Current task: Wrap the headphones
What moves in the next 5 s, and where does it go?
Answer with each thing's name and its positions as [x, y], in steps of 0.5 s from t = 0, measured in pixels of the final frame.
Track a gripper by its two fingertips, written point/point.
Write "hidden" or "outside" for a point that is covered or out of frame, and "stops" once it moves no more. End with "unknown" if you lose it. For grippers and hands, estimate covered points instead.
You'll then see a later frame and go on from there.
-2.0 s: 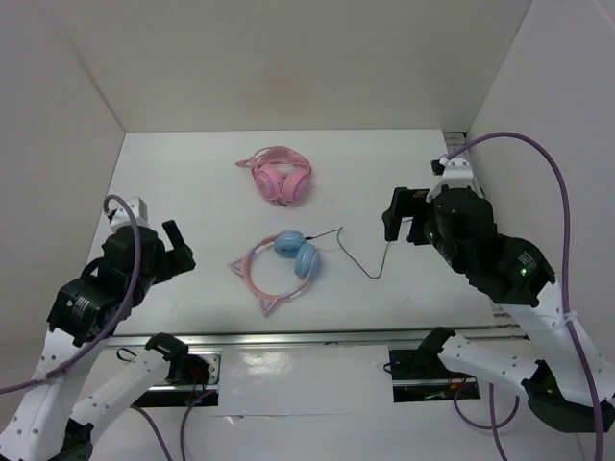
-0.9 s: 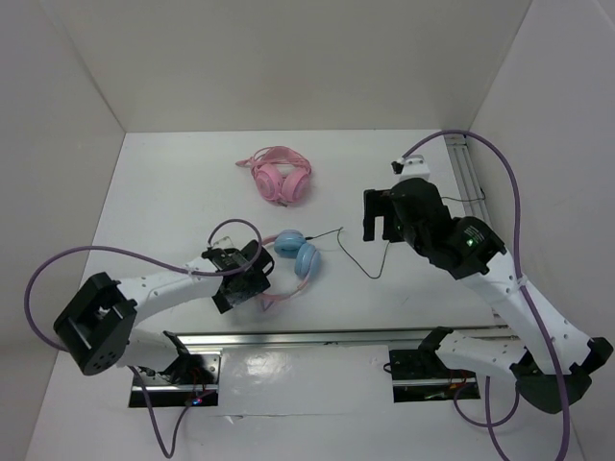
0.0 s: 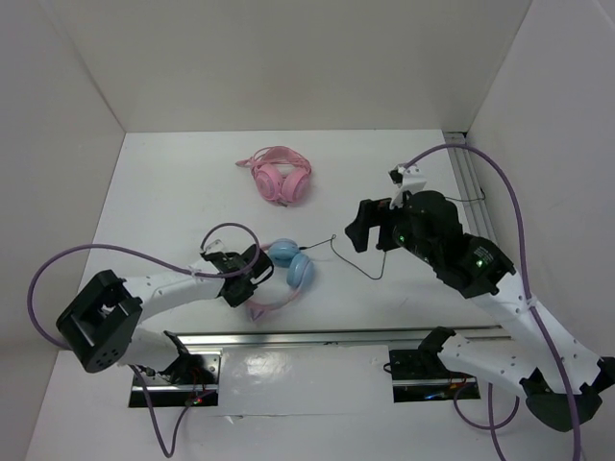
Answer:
blue and pink cat-ear headphones: [271, 277] [250, 228] [217, 215] [215, 221] [244, 233] [291, 280] [285, 284] [272, 281] [273, 254] [279, 219] [279, 161]
robot's left gripper: [241, 296]/[242, 296] [205, 243]/[206, 242] [168, 223]/[170, 222] [166, 230]/[168, 229] [202, 223]/[203, 223] [271, 247]/[272, 248] [266, 252]/[267, 253] [247, 245]/[248, 246] [231, 237]/[232, 237] [234, 200]/[236, 201] [228, 164]/[229, 163]
robot's right gripper: [347, 229]/[380, 221] [314, 229]/[337, 207] [308, 226]/[331, 207] [313, 218]/[313, 218] [336, 209]/[336, 209] [319, 238]/[319, 238] [316, 244]/[316, 244] [295, 246]/[295, 246] [263, 247]/[270, 237] [261, 246]/[263, 242] [257, 252]/[257, 252]

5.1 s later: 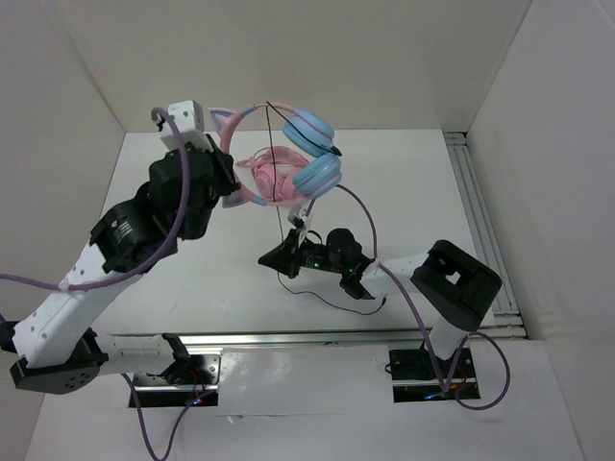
blue and pink cat-ear headphones: [279, 154] [267, 164] [266, 224] [285, 258] [297, 276] [290, 263] [284, 254] [295, 239] [290, 218] [283, 205] [278, 197]
robot's left gripper: [227, 156]/[228, 156] [216, 164]/[217, 163] [230, 217]/[231, 217] [257, 249]/[258, 250] [264, 256]/[265, 257] [254, 245]/[255, 246] [247, 231]/[248, 232] [255, 211]/[256, 211] [245, 203]/[246, 203] [234, 197]/[236, 197] [226, 192]/[227, 192]
robot's right gripper: [258, 260]/[258, 260] [261, 279]/[261, 279] [284, 252]/[284, 252] [313, 225]/[313, 225] [338, 200]/[338, 200] [324, 200]/[324, 200] [300, 204]/[301, 204] [281, 230]/[282, 230] [279, 235]/[280, 234] [272, 252]/[274, 250] [271, 254]/[271, 254]

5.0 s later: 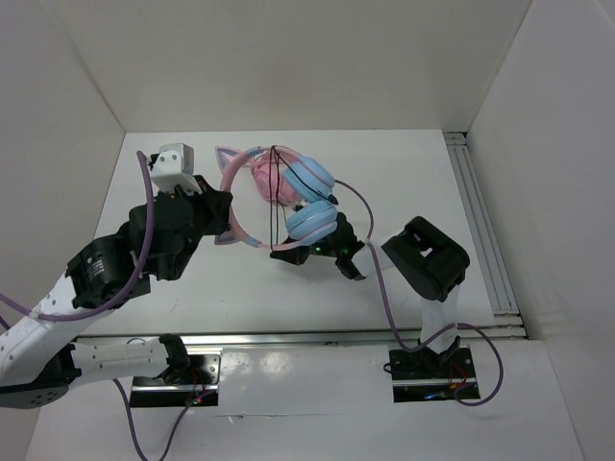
blue and pink cat-ear headphones: [280, 198] [258, 183] [245, 179] [250, 215] [271, 271] [281, 314] [273, 311] [267, 296] [263, 280] [255, 253] [238, 213]
robot's left gripper: [227, 193]/[229, 193] [209, 183]/[210, 183] [190, 190]/[191, 189] [214, 208]/[215, 208] [251, 258]/[252, 258] [258, 289]/[259, 290] [252, 277]/[253, 278] [240, 266]/[241, 267] [239, 255]/[240, 256] [224, 234]/[225, 235] [200, 208]/[202, 208]
robot's right gripper: [271, 254]/[271, 253] [267, 272]/[268, 271] [265, 313]/[266, 312] [274, 304]/[275, 302] [291, 283]/[292, 281] [312, 266]/[314, 264] [320, 260]/[322, 258] [307, 252]/[309, 250] [303, 250]/[319, 233] [312, 242]/[339, 223] [343, 235]/[378, 228]

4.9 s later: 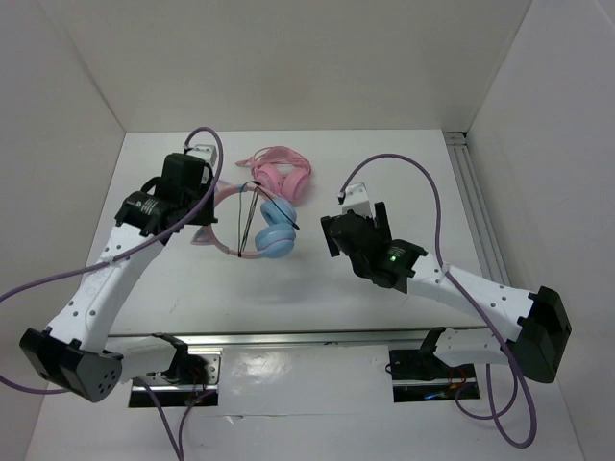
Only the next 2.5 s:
blue and pink cat-ear headphones: [246, 221] [210, 186] [196, 176] stops
robot's left gripper: [209, 212]/[210, 212] [169, 195]/[170, 195] [159, 196]/[160, 195] [165, 197]/[175, 189] [161, 189]/[183, 169] [145, 195]/[173, 179]
robot's right gripper: [339, 233]/[373, 224] [342, 233]/[378, 227] [333, 241]/[368, 232] [326, 247]/[360, 236] [323, 241]/[358, 230] [381, 203]/[423, 199]

